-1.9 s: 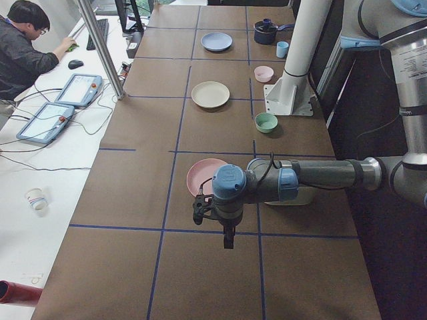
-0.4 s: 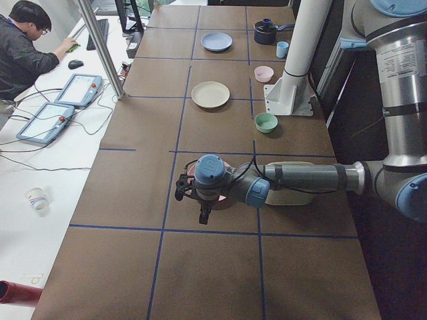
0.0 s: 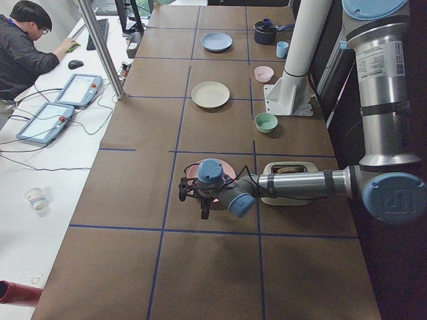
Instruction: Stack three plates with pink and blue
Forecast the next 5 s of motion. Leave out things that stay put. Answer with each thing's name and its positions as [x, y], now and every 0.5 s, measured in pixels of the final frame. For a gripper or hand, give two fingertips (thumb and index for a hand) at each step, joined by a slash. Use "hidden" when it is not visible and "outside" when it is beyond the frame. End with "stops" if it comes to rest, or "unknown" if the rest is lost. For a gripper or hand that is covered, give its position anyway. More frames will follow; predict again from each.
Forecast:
pink plate: [211, 179] [211, 179] [208, 169] [201, 138] [203, 123] [207, 109] [210, 95] stops
left gripper (near arm): [205, 219]/[205, 215] [206, 212]/[206, 207] [205, 195]/[205, 190] [199, 159]/[199, 155] [203, 142]/[203, 138] [207, 125]/[207, 122] [212, 109]/[212, 106] [205, 126]/[206, 123] [197, 154]/[198, 151] [190, 208]/[192, 205] [198, 228]/[200, 225]

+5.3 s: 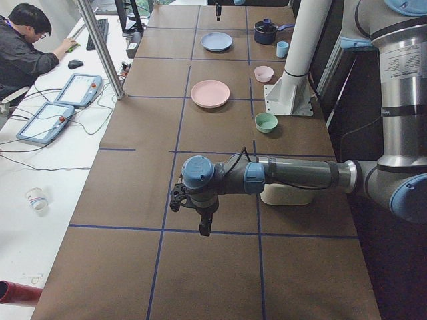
blue plate: [216, 41] [216, 41] [215, 42] [211, 45] [207, 47] [205, 53] [209, 70] [213, 87] [213, 92] stops
right gripper (far arm): [218, 21]/[218, 19] [219, 29]/[219, 27] [218, 36]/[218, 34] [214, 39]/[214, 37] [210, 41]/[210, 39] [208, 47]/[209, 45] [212, 62]/[213, 60] [217, 77]/[217, 75] [214, 76]/[214, 74] [209, 71]/[210, 69] [205, 66]/[205, 63]

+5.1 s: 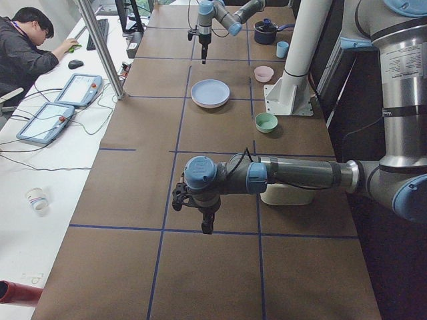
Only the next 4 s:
left gripper (near arm): [207, 233]/[208, 230] [209, 236]/[210, 233] [211, 239]/[212, 235] stops
person's hand: [73, 46]/[79, 43] [70, 43]/[74, 40] [66, 40]/[70, 36] [64, 38]/[67, 35] outside outside outside outside outside

